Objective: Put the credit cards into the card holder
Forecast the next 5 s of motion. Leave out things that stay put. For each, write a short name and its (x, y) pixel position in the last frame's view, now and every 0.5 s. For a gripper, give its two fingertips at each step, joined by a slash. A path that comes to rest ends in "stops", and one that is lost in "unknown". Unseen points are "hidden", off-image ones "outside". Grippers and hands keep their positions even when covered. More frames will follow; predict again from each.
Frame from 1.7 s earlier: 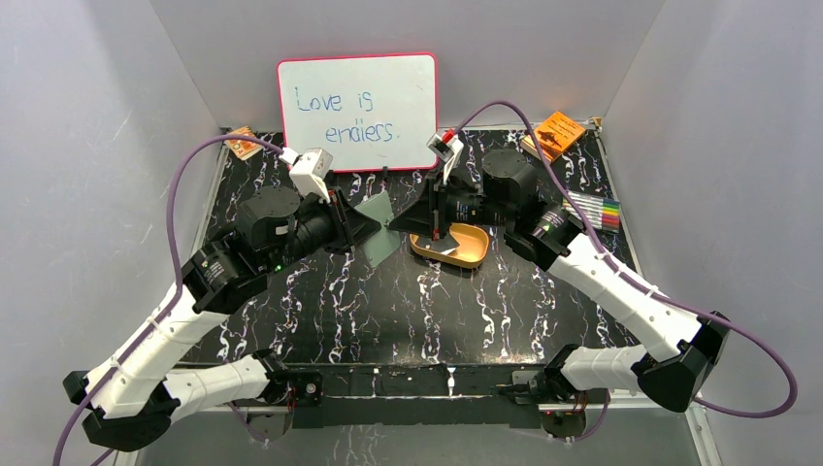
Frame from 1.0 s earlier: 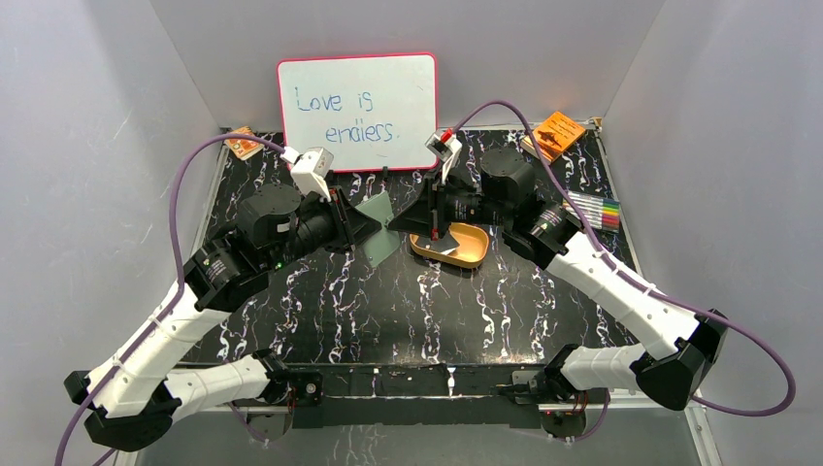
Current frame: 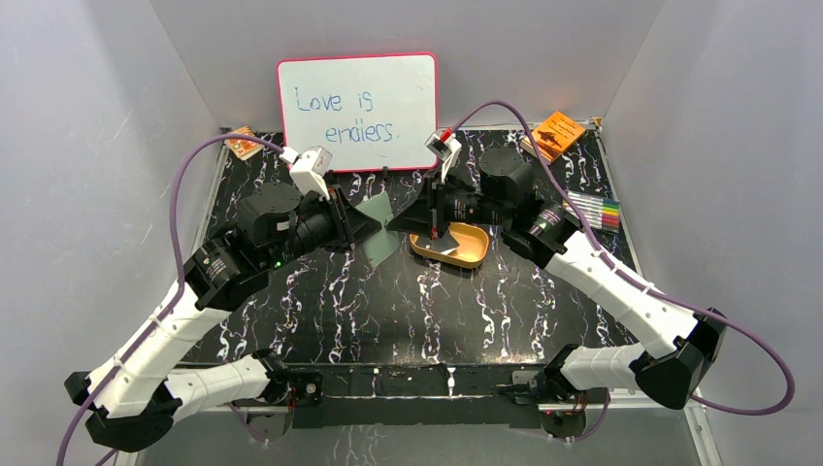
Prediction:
robot's left gripper: (378, 224)/(382, 224) (378, 224)/(381, 224) (378, 224)/(381, 224) (377, 224)/(380, 224) (377, 223)/(380, 223) (376, 223)/(379, 224) (373, 218)/(376, 218) (365, 227)/(367, 229) (379, 233)/(380, 237) (389, 229)/(390, 233) (387, 224)/(391, 249)
robot's right gripper: (387, 225)/(387, 225) (386, 225)/(386, 225) (384, 225)/(384, 225) (383, 225)/(383, 225) (380, 225)/(380, 225) (374, 238)/(378, 234) (393, 254)/(401, 235) (407, 265)/(412, 240) (402, 267)/(396, 243) (394, 260)/(388, 248) (388, 250)/(388, 247)

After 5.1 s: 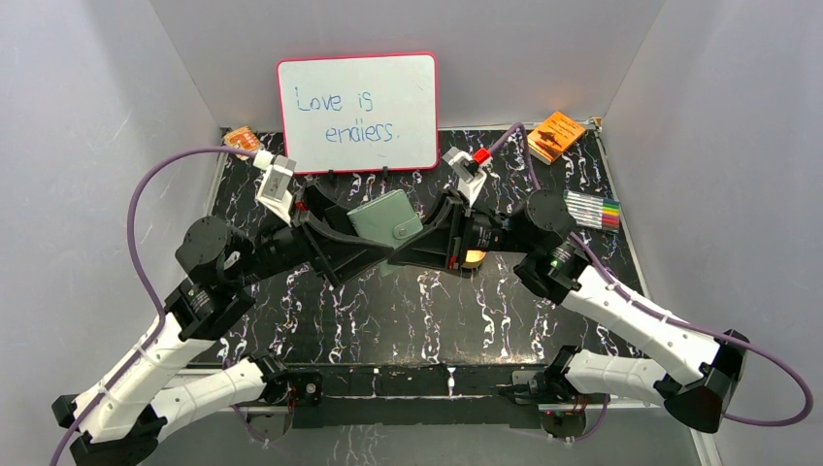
robot's left gripper: (390, 222)/(394, 246) (390, 232)/(394, 250) (396, 232)/(397, 235) (389, 227)/(392, 235) (391, 228)/(393, 234) (396, 230)/(397, 232) (391, 229)/(392, 231) (382, 227)/(383, 229) (386, 229)/(388, 231) stops
robot's right gripper: (388, 252)/(387, 250) (392, 240)/(393, 238) (393, 241)/(393, 238) (393, 242)/(393, 239) (392, 243)/(391, 240) (392, 245)/(391, 242) (391, 249)/(391, 237) (392, 261)/(395, 238) (402, 255)/(405, 233) (398, 244)/(398, 241) (398, 245)/(398, 242)

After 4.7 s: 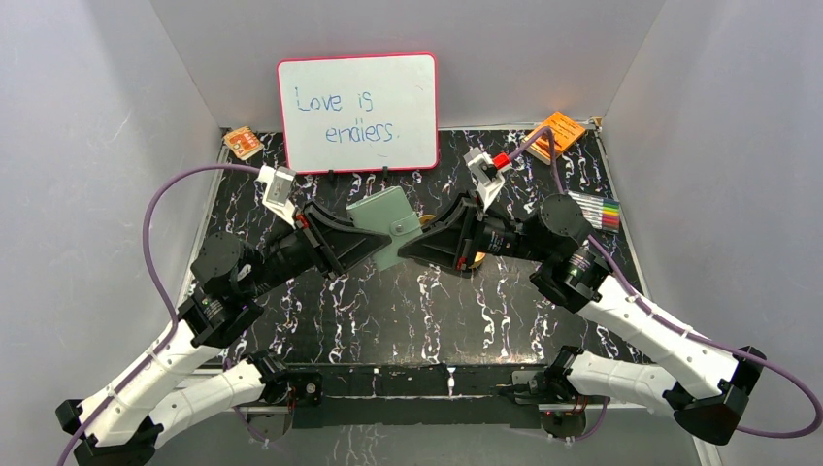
green card holder: (386, 228) (383, 228) (375, 237) (365, 262) (370, 244) (380, 247) (386, 252) (389, 254) (389, 258) stops
robot's left gripper: (391, 233)/(391, 235) (387, 232)/(388, 234) (377, 235)/(379, 235) (367, 266)/(370, 266) (369, 244)/(371, 243) (382, 250)/(384, 249) (383, 256)/(385, 255) (388, 256)/(390, 255) (379, 266)/(386, 262) (370, 266)/(384, 259) (358, 264)/(377, 258)
robot's right gripper: (398, 245)/(398, 242) (397, 248)/(398, 236) (425, 242)/(442, 232) (460, 265)/(492, 267) (459, 277)/(493, 274) (458, 283)/(490, 277) (455, 289)/(487, 282) (454, 291)/(486, 283) (454, 291)/(485, 283) (451, 293)/(482, 285) (446, 292)/(477, 283)

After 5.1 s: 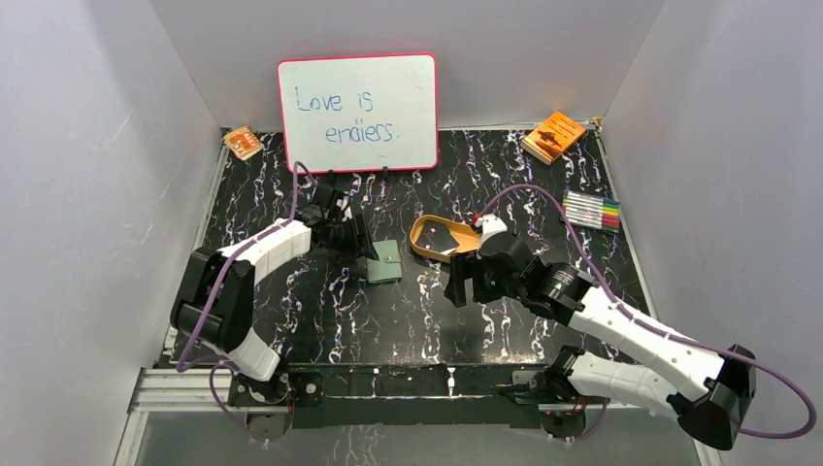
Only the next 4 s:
robot's left gripper: (358, 265)/(377, 258) (363, 271)/(380, 265) (373, 264)/(385, 260) (356, 260)/(386, 250) (332, 270)/(363, 257) (305, 244)/(341, 230) (278, 175)/(320, 163) (284, 179)/(326, 167) (291, 171)/(333, 161)
robot's right gripper: (446, 292)/(477, 283) (440, 285)/(470, 277) (439, 286)/(469, 277) (439, 285)/(470, 277) (441, 276)/(475, 272) (442, 230)/(480, 227) (476, 142)/(525, 132) (472, 173)/(518, 164) (480, 157)/(526, 154)

